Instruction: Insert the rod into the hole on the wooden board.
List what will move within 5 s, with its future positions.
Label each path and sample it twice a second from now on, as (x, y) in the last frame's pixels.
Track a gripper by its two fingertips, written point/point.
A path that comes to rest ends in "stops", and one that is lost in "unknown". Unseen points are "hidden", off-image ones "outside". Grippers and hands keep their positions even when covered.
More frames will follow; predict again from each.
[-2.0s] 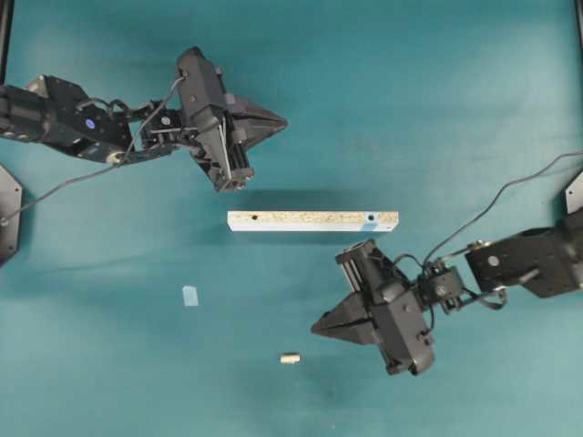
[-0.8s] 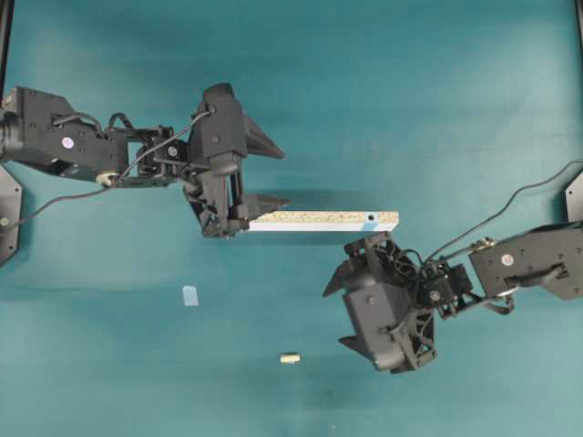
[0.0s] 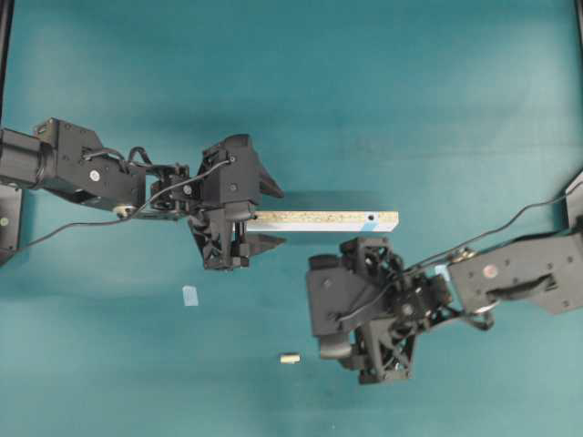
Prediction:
robot's left gripper: (283, 189)/(284, 247) (284, 189)/(285, 247) (283, 189)/(284, 248) (282, 189)/(283, 248) (282, 189)/(283, 248) (278, 197)/(279, 256) stops
robot's right gripper: (318, 356)/(316, 297) (283, 372)/(285, 314) (262, 377)/(265, 321) (267, 375)/(271, 320) (266, 379)/(271, 325) (264, 375)/(268, 331) (265, 369)/(268, 335) (265, 370)/(268, 336) (265, 369)/(267, 342) (266, 369)/(268, 348) (266, 364)/(266, 357)

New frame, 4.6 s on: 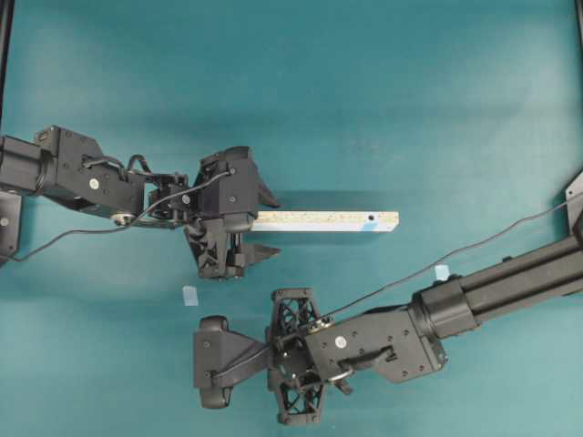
short wooden rod: hidden hidden hidden hidden (274, 290) (295, 257) (313, 244) (329, 226) (339, 217) (344, 214) (350, 212)
robot's left gripper: (277, 198)/(278, 256) (277, 199)/(277, 257) (277, 199)/(277, 257) (276, 199)/(277, 258) (277, 199)/(278, 257) (277, 195)/(278, 253) (277, 192)/(279, 242) (277, 192)/(279, 239) (277, 202)/(278, 230) stops
robot's right gripper: (266, 366)/(268, 351) (265, 364)/(266, 356) (253, 357)/(254, 349) (250, 325)/(250, 317) (250, 309)/(250, 300) (291, 262)/(290, 253) (316, 247)/(314, 238) (330, 230)/(329, 221) (337, 210)/(337, 202) (341, 206)/(341, 199) (355, 210)/(354, 202)

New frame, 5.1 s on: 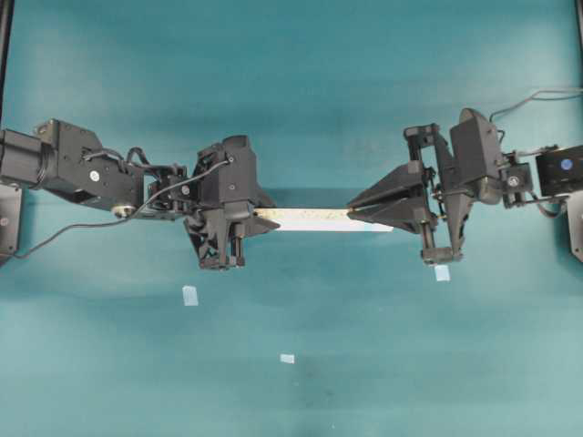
short wooden rod: (351, 211) (357, 208) (364, 209) (365, 212) (363, 214) (362, 214) (362, 215) (363, 215) (366, 215) stops
robot's right gripper: (354, 212)/(353, 204) (363, 210)/(363, 202) (367, 211)/(366, 204) (368, 214)/(367, 207) (366, 215)/(365, 208) (364, 215)/(364, 208) (365, 216)/(364, 210) (364, 217)/(364, 210) (370, 219)/(369, 212) (372, 221)/(372, 215) (375, 223)/(375, 217)

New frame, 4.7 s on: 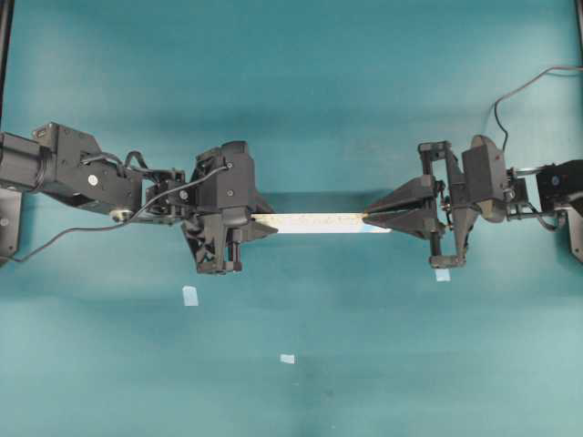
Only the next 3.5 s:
robot's left gripper: (273, 213)/(274, 231) (273, 213)/(274, 232) (273, 213)/(273, 231) (273, 213)/(273, 232) (272, 213)/(273, 232) (272, 213)/(273, 232) (261, 196)/(262, 251) (266, 186)/(265, 244)
robot's right gripper: (373, 223)/(372, 216) (377, 224)/(377, 218) (376, 224)/(376, 218) (381, 221)/(381, 215) (381, 240)/(381, 192) (387, 237)/(386, 186) (390, 234)/(389, 183) (394, 229)/(393, 177)

